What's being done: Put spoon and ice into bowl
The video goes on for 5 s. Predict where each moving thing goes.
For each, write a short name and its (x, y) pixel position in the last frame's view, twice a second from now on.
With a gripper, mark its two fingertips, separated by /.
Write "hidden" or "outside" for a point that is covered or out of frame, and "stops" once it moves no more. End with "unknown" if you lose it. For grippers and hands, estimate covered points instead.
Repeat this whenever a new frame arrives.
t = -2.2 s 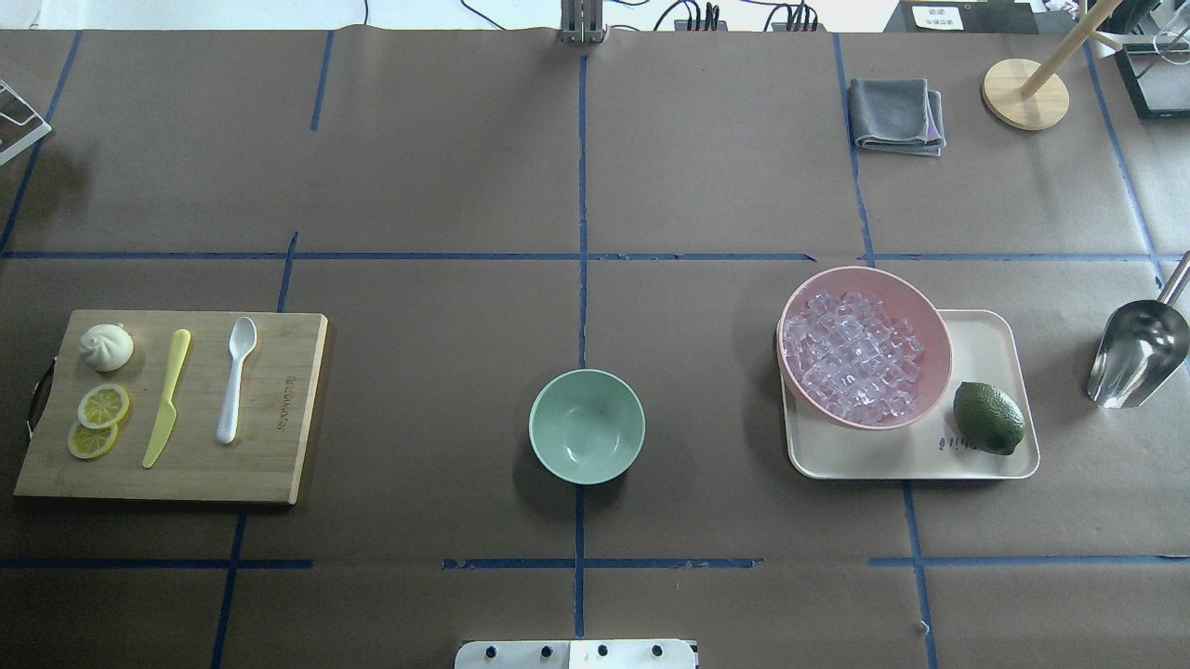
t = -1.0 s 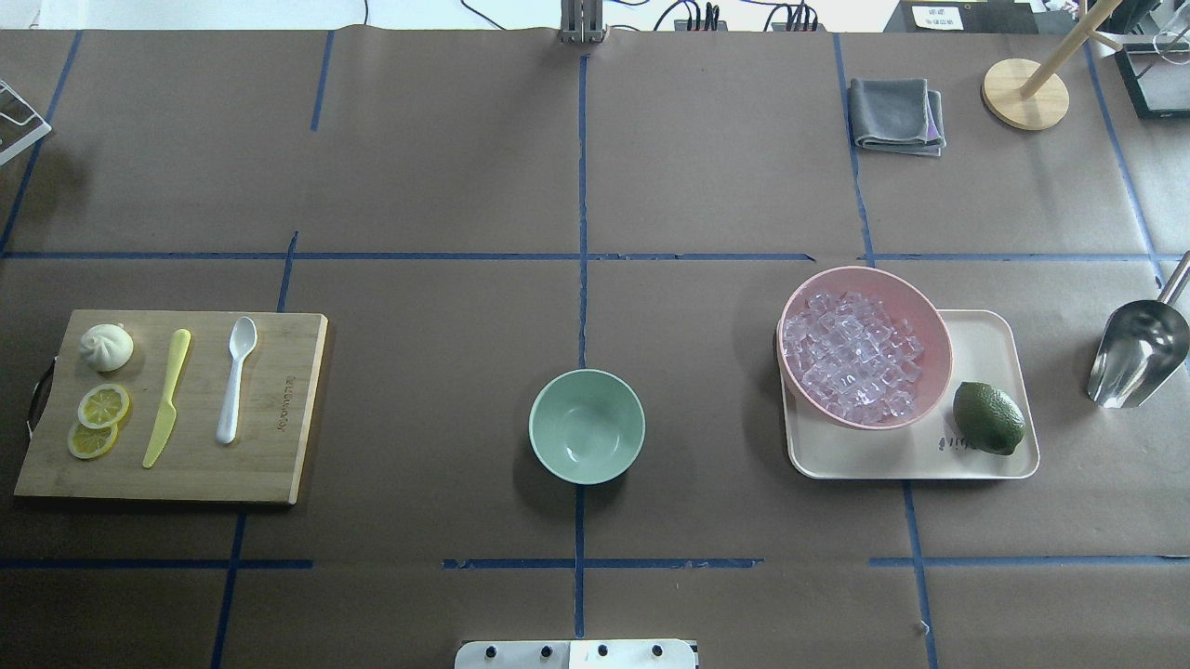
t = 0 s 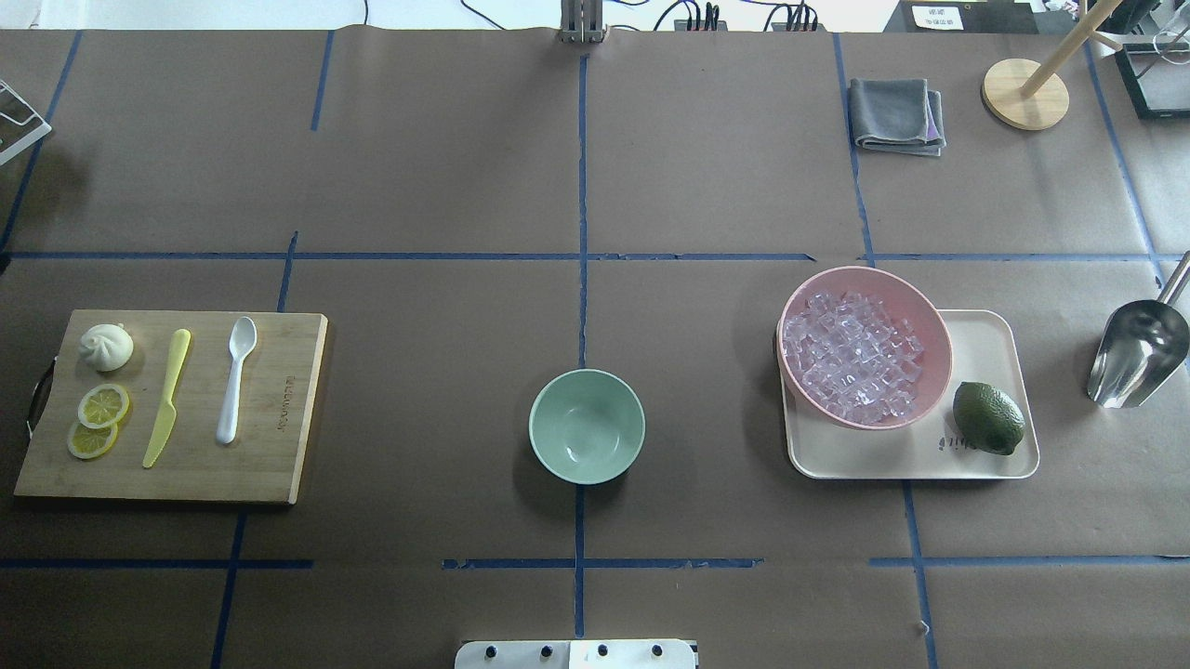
white plastic spoon: (236, 377) (236, 377) (236, 377) (236, 377) (236, 377) (236, 377) (236, 377) (232, 386) (291, 393) (373, 398) (488, 423)
robot's left gripper: outside/(3, 263) (75, 287)/(155, 292) (164, 329)/(238, 332) (193, 350)/(263, 352) (198, 356)/(265, 359) (210, 364)/(267, 366) (233, 369)/(252, 370) (236, 377)/(247, 377) (246, 370)/(259, 370) (347, 360)/(361, 359) (496, 418)/(509, 416)
robot's right gripper: outside outside outside outside outside outside outside outside outside outside (1151, 214)/outside

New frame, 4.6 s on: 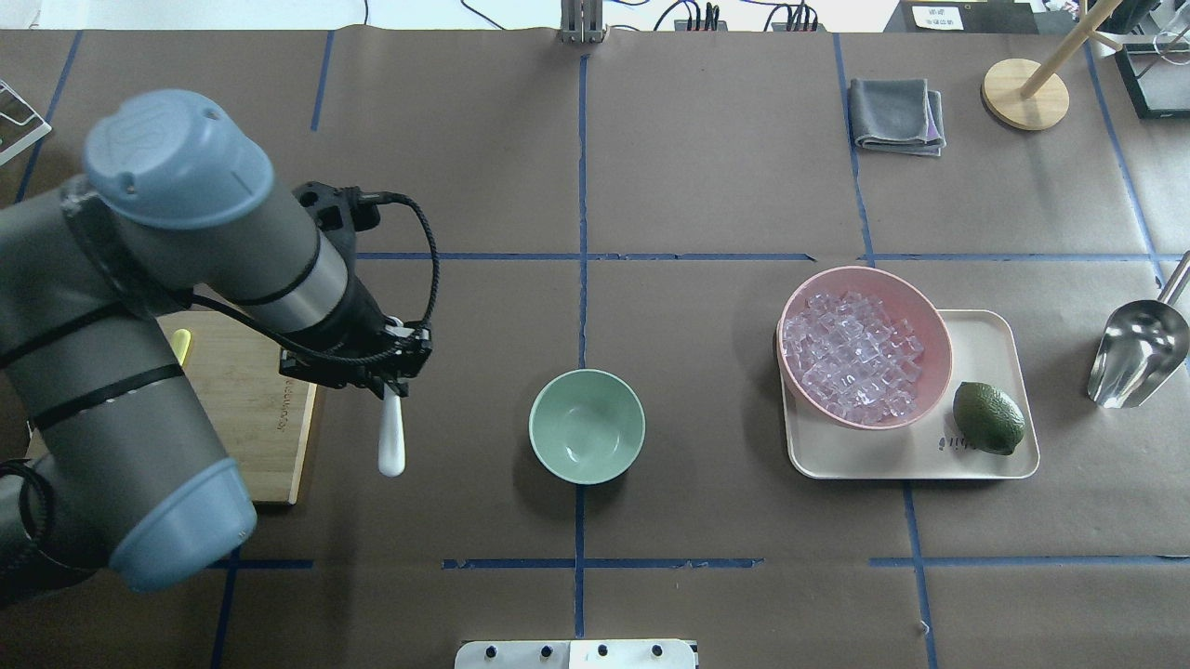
white plastic spoon: (392, 400) (517, 429) (589, 436) (591, 454) stops
robot's left gripper: (382, 380)/(396, 378) (528, 418)/(541, 416) (583, 422)/(595, 419) (585, 433)/(602, 430) (553, 436)/(625, 424) (472, 390)/(555, 385) (281, 359)/(372, 364) (139, 317)/(240, 334) (65, 290)/(169, 311) (30, 282)/(134, 304) (29, 282)/(133, 304)
robot's right gripper: outside (1131, 218)/outside (1056, 211)/(1132, 223) (1003, 212)/(1079, 226) (947, 225)/(1024, 239) (887, 263)/(962, 271) (845, 308)/(918, 303) (843, 335)/(911, 321) (842, 356)/(900, 342) (843, 359)/(890, 348) (861, 353)/(879, 348)

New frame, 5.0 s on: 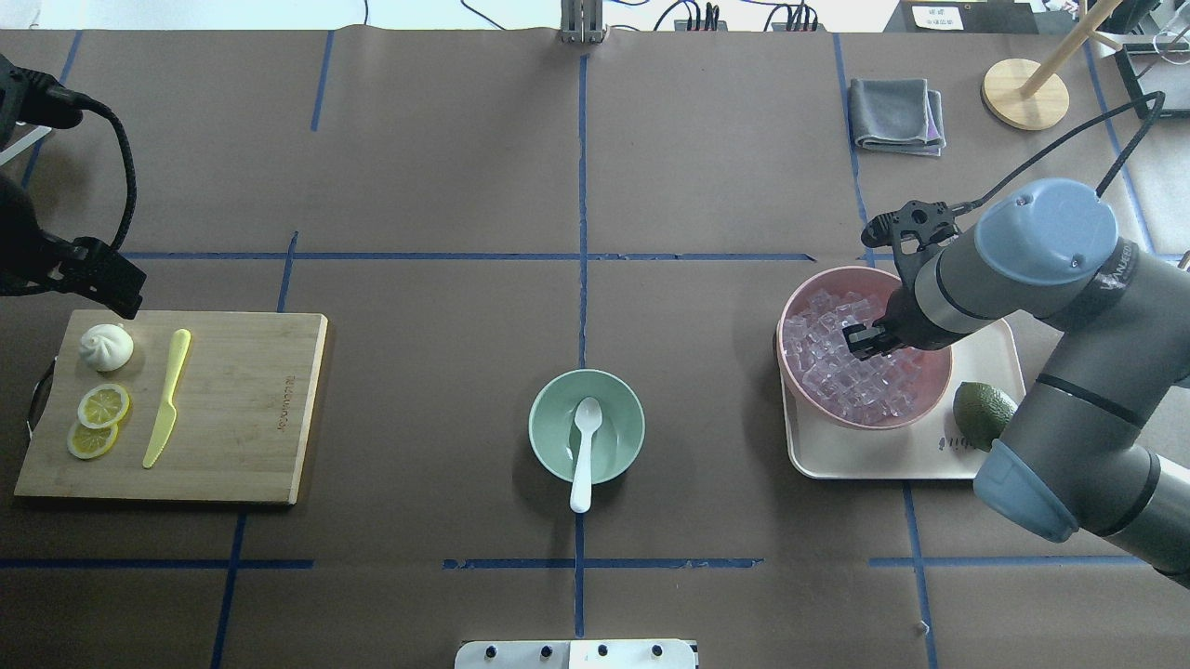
clear ice cube: (855, 344) (782, 354) (708, 364) (634, 375) hidden hidden (573, 433) stops
robot's left gripper: (28, 282)/(133, 304) outside/(97, 312) outside outside outside outside outside outside outside outside outside
robot's right gripper: (861, 352)/(879, 348) (842, 334)/(860, 330) (750, 343)/(768, 340) (666, 373)/(685, 370) (609, 403)/(627, 400) (573, 403)/(627, 396) (581, 372)/(660, 365) (698, 300)/(776, 292) (893, 226)/(969, 212) (1111, 206)/(1183, 192) outside

